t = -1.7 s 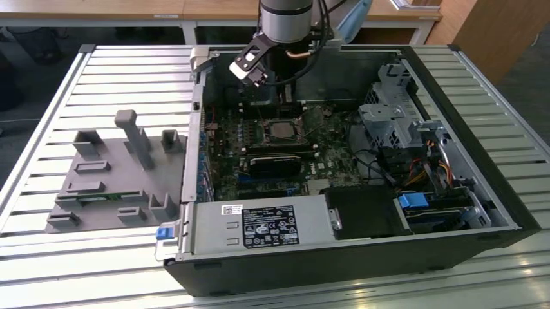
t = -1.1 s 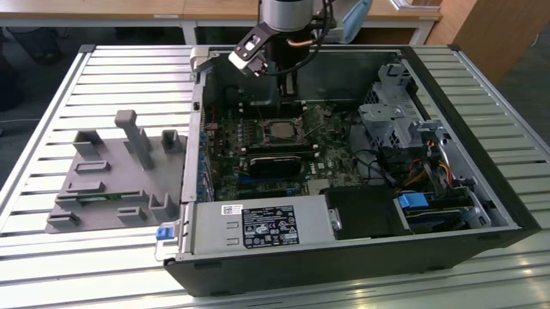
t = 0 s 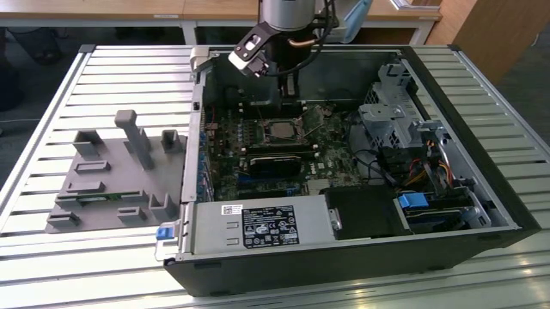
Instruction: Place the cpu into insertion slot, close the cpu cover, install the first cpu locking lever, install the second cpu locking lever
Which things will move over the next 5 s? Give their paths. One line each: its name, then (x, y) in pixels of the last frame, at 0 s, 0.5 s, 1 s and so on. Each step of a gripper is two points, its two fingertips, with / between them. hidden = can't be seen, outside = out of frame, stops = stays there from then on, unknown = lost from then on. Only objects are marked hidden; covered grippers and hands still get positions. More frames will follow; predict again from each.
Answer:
gripper: (286, 112)/(286, 112) (288, 113)/(288, 113) (294, 113)/(294, 113) (296, 111)/(296, 111) (303, 111)/(303, 110) (310, 111)/(310, 110) (313, 110)/(313, 110) (316, 110)/(315, 110) (319, 110)/(319, 110) (323, 110)/(322, 110) (325, 111)/(325, 111)

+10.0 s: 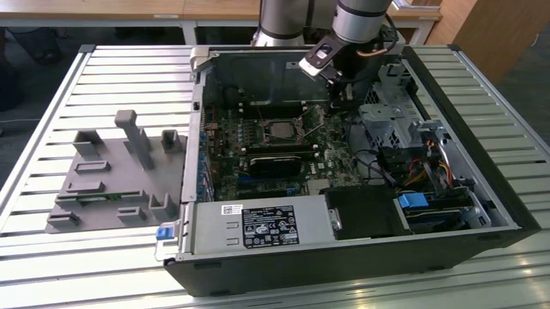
metal CPU socket cover: (312, 121) (312, 121) (312, 121) (311, 120) (310, 119) (308, 118) (306, 118) (304, 118) (302, 118) stops
gripper: (331, 115)/(331, 115) (331, 116)/(331, 116) (330, 116)/(330, 116) (328, 116)/(328, 116) (325, 116)/(325, 116) (322, 116)/(322, 116) (319, 117)/(319, 116) (315, 117)/(315, 117) (312, 117)/(312, 117) (309, 117)/(309, 117) (307, 117)/(307, 117)

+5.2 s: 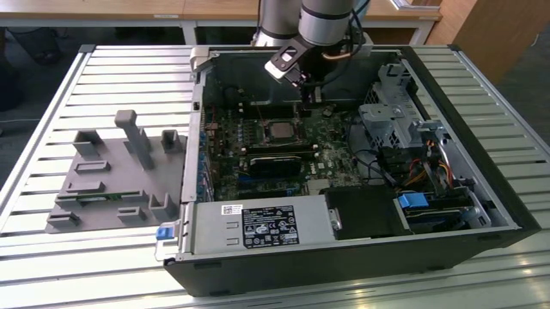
metal CPU socket cover: (298, 118) (289, 125) (282, 130) stops
gripper: (306, 118)/(306, 117) (303, 118)/(303, 118) (300, 119)/(300, 119) (296, 120)/(296, 120) (293, 121)/(293, 121) (289, 121)/(289, 121) stops

